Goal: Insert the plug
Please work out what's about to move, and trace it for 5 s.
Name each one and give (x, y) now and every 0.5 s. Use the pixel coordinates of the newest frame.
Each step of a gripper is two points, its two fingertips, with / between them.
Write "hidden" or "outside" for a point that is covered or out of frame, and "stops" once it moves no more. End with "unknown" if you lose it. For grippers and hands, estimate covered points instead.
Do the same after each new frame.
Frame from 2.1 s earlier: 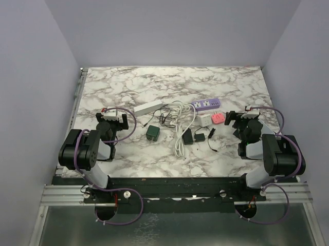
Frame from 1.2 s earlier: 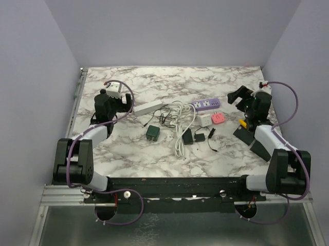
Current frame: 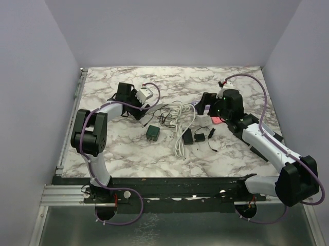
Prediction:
white power strip: (148, 109) (150, 96) (153, 83) (148, 89) (142, 100) (138, 130) (138, 149) (136, 149) (134, 147) (130, 147) (130, 146)
small black power adapter: (199, 137) (199, 137) (199, 137) hidden hidden hidden (208, 136) hidden hidden hidden hidden
long bundled white cord: (179, 139) (180, 136) (180, 133) (180, 132) (180, 133) (189, 141) (190, 145) (190, 147) stops
robot's left gripper: (136, 105)/(144, 115) (139, 104)/(141, 108) (141, 73)/(143, 79) (135, 83)/(138, 89) (127, 101)/(129, 107) (125, 126)/(125, 132) (127, 146)/(126, 151) (128, 142)/(126, 146) (130, 142)/(123, 152) (130, 125)/(127, 136) (128, 137)/(127, 144)
robot's right gripper: (197, 105)/(213, 106) (194, 104)/(209, 104) (190, 106)/(205, 104) (174, 135)/(187, 129) (174, 144)/(184, 140) (191, 149)/(192, 149) (185, 158)/(193, 156) (175, 154)/(184, 149) (154, 144)/(163, 139) (147, 145)/(154, 140) (148, 146)/(153, 143)

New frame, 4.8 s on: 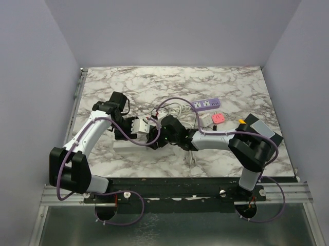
white power strip: (130, 146) (130, 146) (129, 147) (129, 148) (129, 148) (132, 149) (137, 145) (136, 146) (135, 146) (132, 144) (126, 144)
robot's left gripper: (129, 131)/(128, 140) (128, 142)/(127, 145) (126, 147)/(126, 148) (124, 157)/(124, 157) (125, 153)/(125, 153) (123, 132)/(123, 134) (125, 136)/(125, 141) (131, 136)/(129, 144) (131, 144)/(130, 146) (128, 140)/(128, 143) (120, 141)/(120, 143)
robot's right gripper: (146, 144)/(153, 140) (151, 147)/(153, 146) (148, 149)/(155, 142) (137, 151)/(142, 144) (139, 153)/(142, 148) (143, 153)/(145, 148) (148, 150)/(148, 146) (146, 151)/(146, 147) (143, 157)/(146, 144) (160, 159)/(169, 146) (179, 139)/(191, 136)

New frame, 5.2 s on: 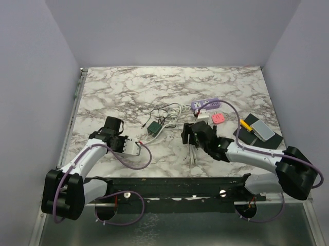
purple power strip: (206, 105) (206, 105) (206, 105) (206, 105) (206, 105) hidden (206, 105) (206, 105) (205, 103) (204, 98) (204, 68)
long bundled white cord: (192, 147) (192, 147) (188, 144) (180, 140) (174, 138) stops
short coiled white cord: (177, 110) (177, 110) (177, 110) (177, 110) (177, 110) (177, 110) (177, 110) (177, 110) (178, 110) (180, 110) (190, 96)
thin black cable: (163, 116) (163, 116) (163, 116) (162, 115) (161, 115) (161, 115) (161, 115) (161, 115) (161, 115) (162, 114) (170, 108)
robot's left gripper: (116, 144)/(115, 146) (111, 149)/(110, 150) (108, 149)/(108, 150) (108, 149)/(108, 150) (109, 149)/(109, 150) (114, 147)/(113, 151) (122, 140)/(118, 154) (127, 124)/(125, 142) (128, 122)/(126, 141) stops
robot's right gripper: (182, 134)/(193, 132) (176, 134)/(187, 131) (178, 139)/(190, 136) (174, 133)/(175, 133) (161, 132)/(169, 125) (177, 105)/(194, 104) (200, 98)/(215, 107) (198, 101)/(212, 111) (198, 101)/(210, 110) (201, 98)/(207, 103) (203, 61)/(211, 65)

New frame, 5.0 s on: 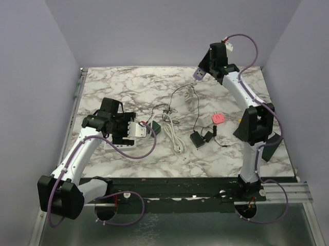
purple power strip: (204, 69) (206, 55) (212, 74) (203, 120) (194, 149) (186, 160) (185, 161) (185, 161) (187, 161) (193, 158) (197, 157)
short coiled white cord: (189, 97) (196, 88) (215, 106) (218, 137) (219, 151) (217, 155) (217, 155) (217, 155) (218, 154) (223, 152) (226, 150)
robot's left gripper: (128, 122)/(127, 139) (128, 122)/(127, 139) (128, 120)/(129, 138) (128, 120)/(129, 138) (128, 119)/(129, 137) (127, 119)/(129, 136) (127, 118)/(129, 137) (127, 118)/(129, 137) (127, 121)/(129, 138) (128, 122)/(129, 139) (132, 124)/(133, 142)
robot's right gripper: (202, 64)/(210, 68) (202, 50)/(212, 49) (209, 78)/(218, 69) (202, 130)/(204, 119) (194, 159)/(193, 150) (185, 164)/(183, 156) (181, 164)/(182, 147) (192, 138)/(210, 137) (214, 151)/(226, 157) (230, 146)/(236, 150) (223, 127)/(238, 136)

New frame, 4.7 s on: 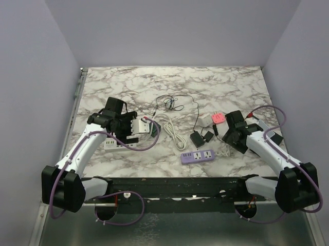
white cube plug adapter: (205, 120) (205, 120) (205, 120) (205, 118) (207, 116) (208, 114) (193, 117) (181, 122) (172, 126) (165, 129) (160, 132)
robot's left gripper: (130, 124)/(130, 140) (132, 125)/(134, 142) (133, 122)/(136, 140) (133, 121)/(136, 138) (133, 119)/(137, 136) (137, 112)/(144, 129) (147, 111)/(153, 128) (153, 114)/(157, 132) (159, 120)/(161, 139) (163, 123)/(164, 143) (162, 128)/(163, 140)
robot's right gripper: (228, 142)/(239, 149) (217, 118)/(233, 126) (203, 117)/(218, 120) (197, 118)/(210, 119) (201, 116)/(211, 116) (209, 111)/(220, 112) (192, 116)/(199, 112) (182, 123)/(186, 116) (173, 132)/(175, 123) (165, 133)/(166, 123) (164, 137)/(166, 122)

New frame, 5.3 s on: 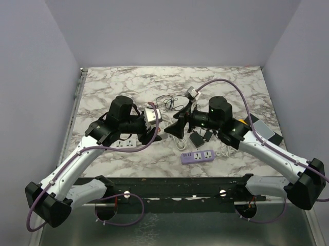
white cube plug adapter: (159, 132) (159, 115) (158, 111) (164, 118) (171, 133) (171, 151) (166, 152) (161, 147) stops
robot's left gripper: (159, 126)/(162, 138) (159, 112)/(165, 123) (156, 110)/(163, 119) (156, 111)/(165, 130) (149, 125)/(154, 146) (139, 124)/(148, 141) (132, 119)/(144, 133) (133, 112)/(146, 126) (134, 109)/(147, 123) (137, 109)/(149, 123) (137, 107)/(150, 121)
robot's right gripper: (165, 129)/(173, 116) (161, 118)/(169, 116) (159, 114)/(163, 115) (168, 117)/(173, 117) (171, 136)/(179, 134) (168, 152)/(178, 149) (161, 154)/(171, 150) (155, 144)/(171, 138) (207, 116)/(222, 119) (210, 116)/(225, 121) (211, 116)/(227, 117)

